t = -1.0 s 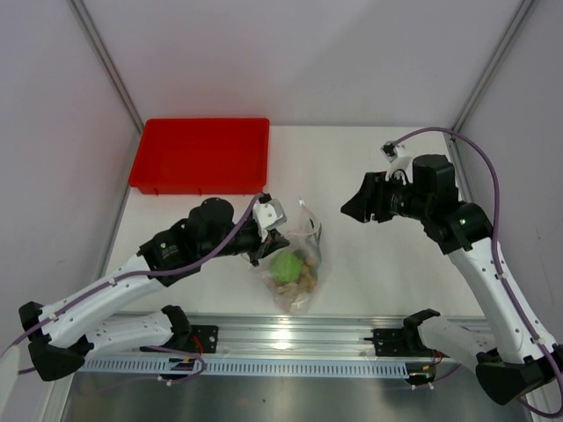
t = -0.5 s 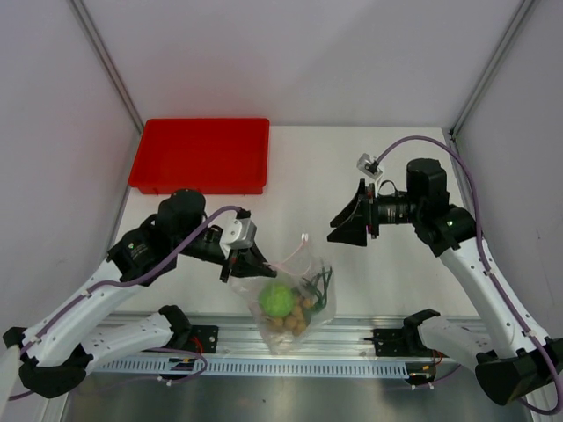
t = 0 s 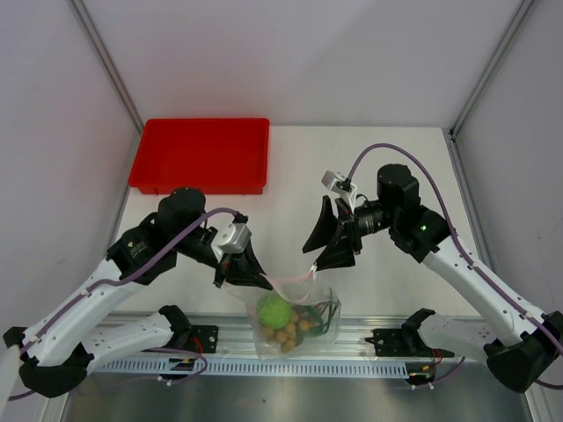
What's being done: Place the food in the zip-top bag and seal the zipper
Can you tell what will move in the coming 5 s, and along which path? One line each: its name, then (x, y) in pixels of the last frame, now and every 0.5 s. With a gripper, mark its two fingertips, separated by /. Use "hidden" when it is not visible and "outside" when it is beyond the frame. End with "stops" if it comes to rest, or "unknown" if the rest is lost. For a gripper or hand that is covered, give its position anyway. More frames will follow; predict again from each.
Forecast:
clear zip-top bag of vegetables: (290, 311) (289, 308) (289, 305) (288, 292) (285, 285) (283, 287) (283, 286) (285, 283) (297, 278) (304, 269) (298, 274)
robot's left gripper: (273, 286)/(273, 286) (271, 282)/(271, 282) (272, 279)/(272, 279) (270, 242)/(271, 281) (279, 212)/(288, 244) (296, 228)/(298, 244) (301, 237)/(302, 245) (301, 239)/(301, 240) (298, 241)/(298, 242) (282, 246)/(282, 246) (281, 250)/(281, 251)
robot's right gripper: (311, 267)/(303, 250) (317, 282)/(305, 265) (296, 281)/(296, 281) (295, 258)/(295, 258) (288, 260)/(288, 260) (286, 259)/(286, 259) (287, 261)/(287, 261) (290, 252)/(290, 252) (304, 243)/(304, 243) (315, 239)/(315, 239) (295, 257)/(300, 249)

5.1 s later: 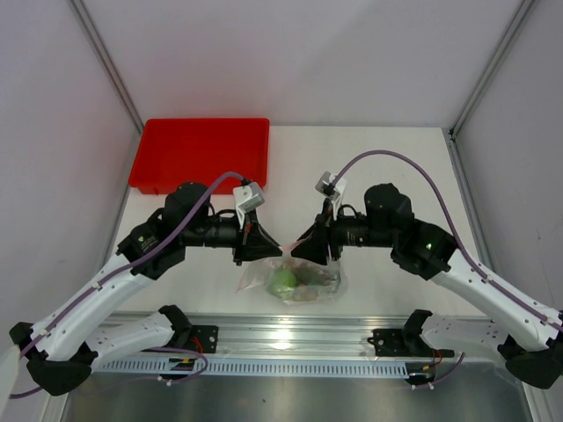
clear zip-top bag of vegetables: (296, 275) (293, 278) (293, 277) (309, 261) (323, 253) (322, 251) (323, 236) (334, 222) (337, 219) stops
robot's left gripper: (282, 251)/(282, 251) (282, 254)/(282, 254) (281, 254)/(281, 254) (280, 249)/(280, 249) (278, 249)/(278, 249) (252, 227)/(272, 251) (229, 228)/(254, 247) (225, 237)/(248, 257) (224, 244)/(245, 265) (216, 249)/(239, 267) (231, 243)/(256, 252)
robot's right gripper: (291, 251)/(297, 241) (288, 254)/(290, 247) (291, 249)/(291, 249) (326, 219)/(326, 219) (345, 216)/(345, 216) (349, 215)/(349, 215) (355, 200)/(355, 200) (376, 188)/(376, 188) (380, 194)/(380, 194) (375, 192)/(384, 195) (378, 173)/(407, 184)

